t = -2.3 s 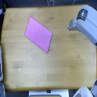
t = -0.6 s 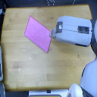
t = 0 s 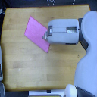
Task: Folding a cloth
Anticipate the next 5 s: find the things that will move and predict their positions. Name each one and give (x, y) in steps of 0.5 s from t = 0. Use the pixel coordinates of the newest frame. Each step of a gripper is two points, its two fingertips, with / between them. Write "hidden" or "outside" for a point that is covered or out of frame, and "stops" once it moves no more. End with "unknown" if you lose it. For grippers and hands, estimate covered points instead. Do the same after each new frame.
pink cloth: (39, 34) (39, 34) (39, 34) (39, 34) (39, 34) (40, 34) (40, 34) (41, 35) (41, 35) (40, 34) (38, 33)
robot gripper: (46, 40)/(55, 40) (44, 40)/(54, 40) (45, 40)/(54, 40) (46, 41)/(55, 41) (47, 41)/(54, 41) (49, 41)/(53, 41) (49, 41)/(52, 41) (50, 41)/(52, 41) (50, 40)/(51, 40) (48, 38)/(49, 38) (42, 35)/(43, 35)

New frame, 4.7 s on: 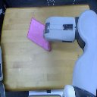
pink cloth: (40, 34) (37, 32) (34, 30) (32, 30) (31, 29) stops
robot gripper: (47, 38)/(48, 38) (39, 33)/(40, 33) (29, 28)/(30, 28) (25, 26)/(26, 26) (23, 25)/(24, 25) (23, 25)/(25, 25) (24, 24)/(28, 25) (24, 23)/(30, 25) (24, 23)/(32, 25) (25, 19)/(33, 21) (28, 13)/(37, 15)

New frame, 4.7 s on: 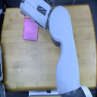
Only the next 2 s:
robot gripper: (25, 16)/(34, 19) (29, 10)/(39, 13) (37, 9)/(47, 11) (50, 15)/(60, 17) (57, 19)/(67, 20)

